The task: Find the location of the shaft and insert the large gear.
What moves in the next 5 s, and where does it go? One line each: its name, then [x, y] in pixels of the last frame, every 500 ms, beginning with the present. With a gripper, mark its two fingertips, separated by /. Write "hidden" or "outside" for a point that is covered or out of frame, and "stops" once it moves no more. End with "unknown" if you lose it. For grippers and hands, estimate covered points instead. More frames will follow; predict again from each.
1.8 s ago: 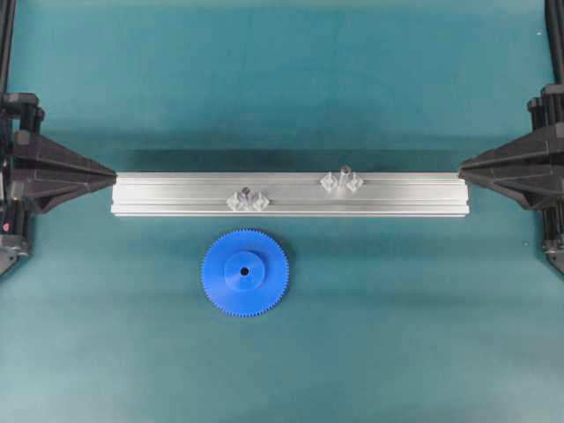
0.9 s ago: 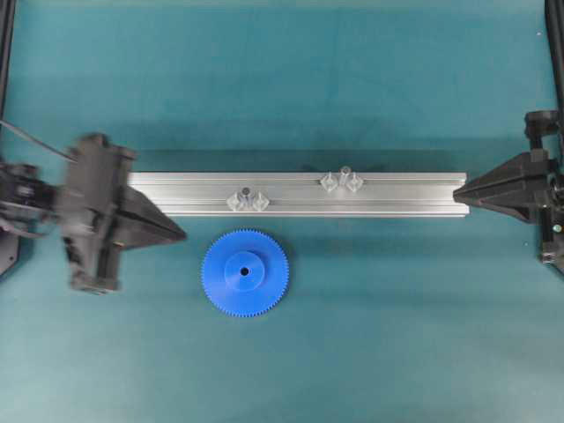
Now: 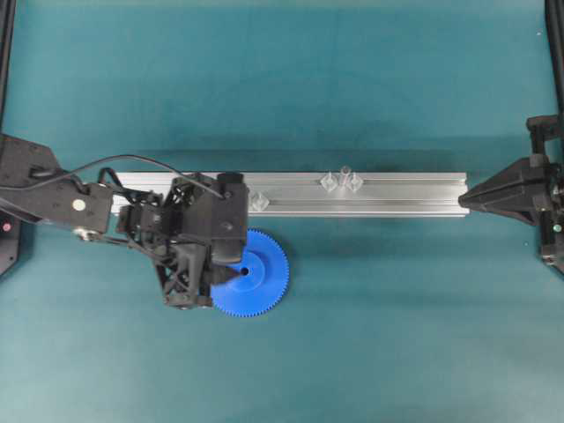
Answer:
large blue gear: [245, 273] [245, 273] [245, 273] [245, 273] [245, 273] [246, 273] [274, 258] [302, 243] [341, 195] [346, 181] [348, 176]
left gripper: [242, 252]/[241, 273] [249, 249]/[247, 287] [251, 251]/[249, 293] [251, 252]/[249, 293] [251, 253]/[249, 292] [252, 253]/[250, 291] [280, 238]/[277, 276] [307, 223]/[305, 261] [347, 173]/[345, 212] [353, 159]/[350, 200] [356, 154]/[354, 197]
right gripper: [458, 198]/[458, 203] [463, 197]/[463, 202] [466, 198]/[466, 203] [467, 198]/[467, 203] [468, 198]/[468, 203] [469, 198]/[469, 203] [471, 198]/[471, 202] [473, 198]/[473, 202] stops

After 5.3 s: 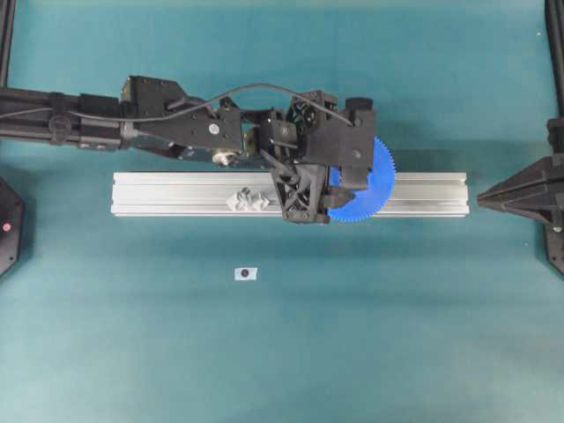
left gripper: [358, 152]/[356, 196] [361, 148]/[359, 191] [363, 147]/[363, 190] [361, 146]/[360, 190] [358, 146]/[358, 190] [356, 146]/[355, 190] [353, 147]/[351, 191] [351, 147]/[348, 189] [350, 150]/[348, 191] [348, 157]/[346, 198] [344, 155]/[344, 197]

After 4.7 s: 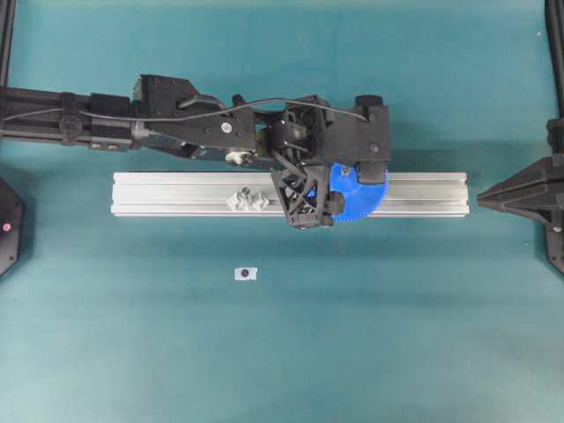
left gripper: [347, 159]/[345, 200] [342, 151]/[342, 195] [333, 145]/[335, 191] [314, 141]/[317, 189] [294, 138]/[299, 188] [268, 138]/[271, 189] [247, 136]/[250, 189] [232, 142]/[235, 196] [222, 145]/[223, 199] [212, 148]/[213, 202] [208, 147]/[208, 203]

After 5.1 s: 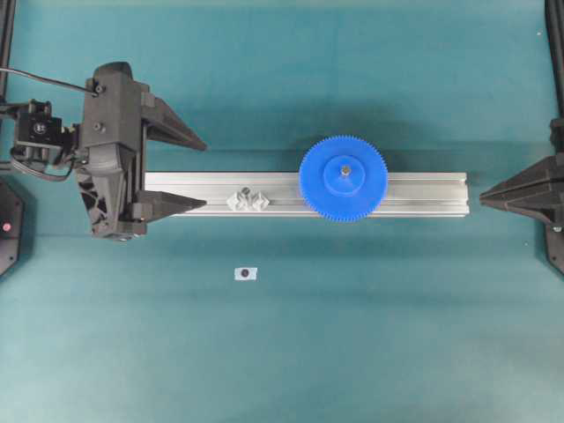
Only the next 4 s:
left gripper: [207, 147]/[207, 203] [197, 149]/[197, 205] [192, 151]/[191, 206] [185, 152]/[183, 207] [178, 152]/[176, 208] [173, 152]/[171, 208] [170, 152]/[168, 209] stops

